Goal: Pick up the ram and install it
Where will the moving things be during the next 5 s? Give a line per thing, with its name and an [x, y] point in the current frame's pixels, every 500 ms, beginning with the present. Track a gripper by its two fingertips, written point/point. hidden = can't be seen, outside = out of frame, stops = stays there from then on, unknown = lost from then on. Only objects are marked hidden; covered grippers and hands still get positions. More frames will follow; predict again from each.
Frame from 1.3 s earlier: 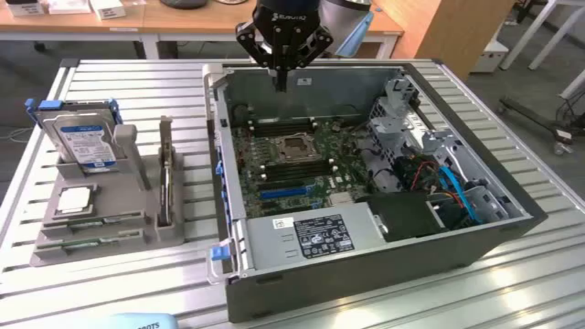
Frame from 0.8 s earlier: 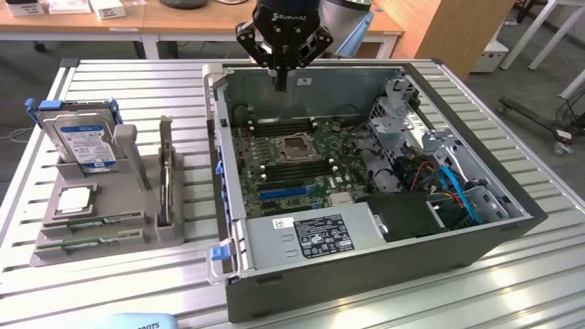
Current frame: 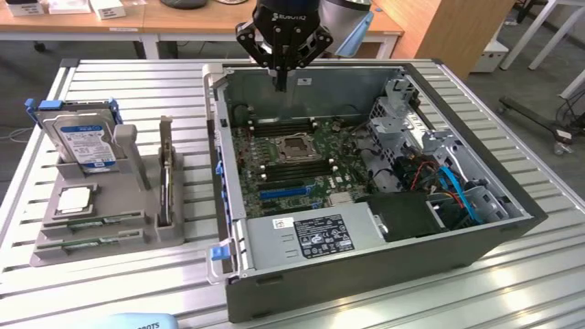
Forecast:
gripper: [279, 88]/[279, 88] [276, 88]/[276, 88] [269, 89]/[269, 89] [260, 89]/[260, 89] [250, 90]/[250, 90] [240, 90]/[240, 90] [229, 91]/[229, 91] [217, 91]/[217, 91] [206, 92]/[206, 92] [195, 93]/[194, 93] [184, 93]/[184, 93]

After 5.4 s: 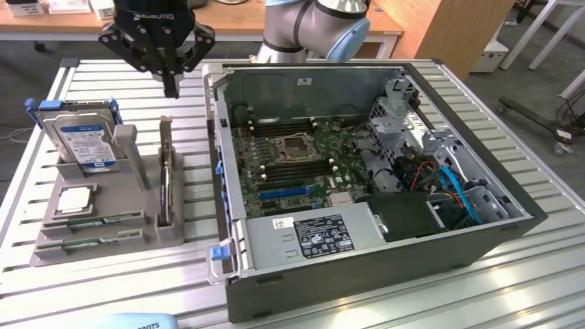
gripper: [176, 94]/[175, 94] [163, 94]/[163, 94] [146, 96]/[146, 96] [134, 97]/[134, 97] [123, 97]/[123, 97] [112, 98]/[112, 98] [108, 98]/[108, 98] [103, 99]/[103, 99] [95, 99]/[95, 99] stops

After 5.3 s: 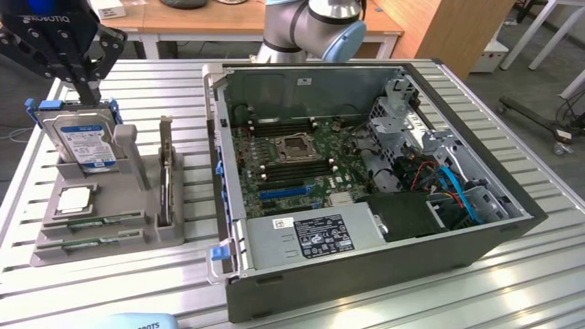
gripper: [94, 101]/[94, 101] [92, 106]/[92, 106] [90, 111]/[90, 111] [88, 115]/[88, 115] [88, 117]/[88, 117] [87, 117]/[87, 117] [81, 118]/[81, 118] [75, 118]/[75, 118] [70, 119]/[69, 119] stops

